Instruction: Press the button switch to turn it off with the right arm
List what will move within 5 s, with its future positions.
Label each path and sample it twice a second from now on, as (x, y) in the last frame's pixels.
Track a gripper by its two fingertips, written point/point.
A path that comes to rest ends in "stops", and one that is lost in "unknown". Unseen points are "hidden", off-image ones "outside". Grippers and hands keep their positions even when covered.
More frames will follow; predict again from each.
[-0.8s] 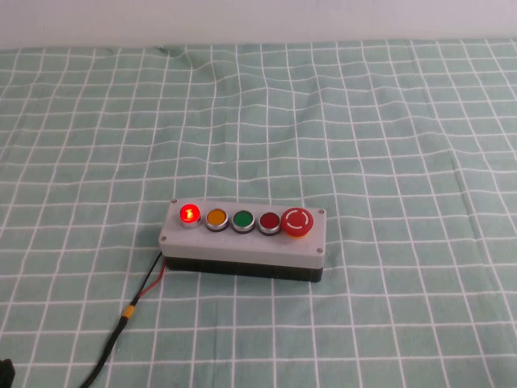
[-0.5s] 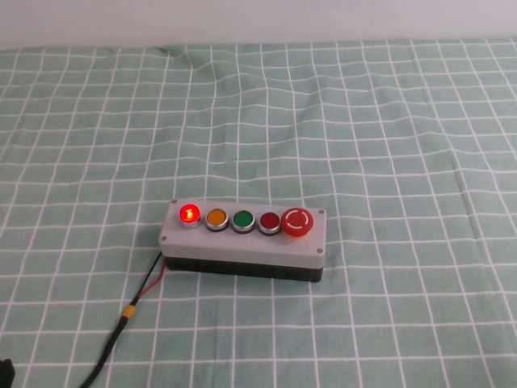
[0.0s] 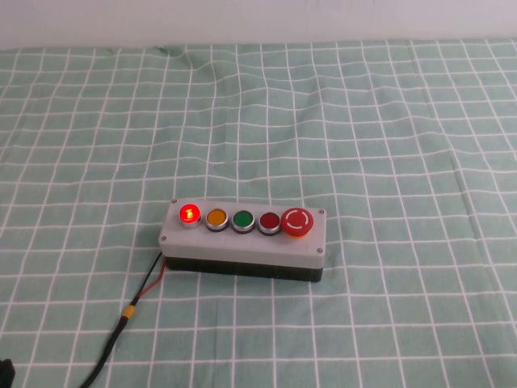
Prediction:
robot's right gripper: outside outside outside outside outside outside outside (381, 103)/(381, 103) (232, 148)/(232, 148) (172, 191)/(172, 191) (182, 210)/(182, 210)

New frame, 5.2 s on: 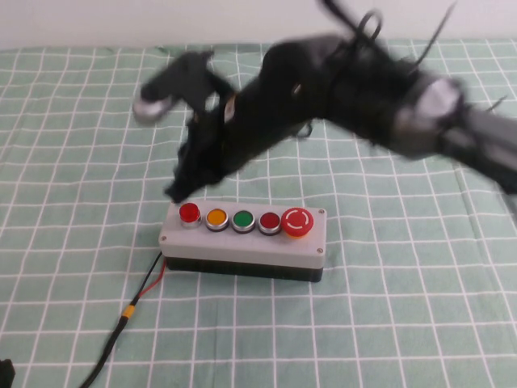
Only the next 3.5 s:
robot's right gripper: (178, 174)/(178, 174) outside (506, 152)/(506, 152) outside outside outside outside outside

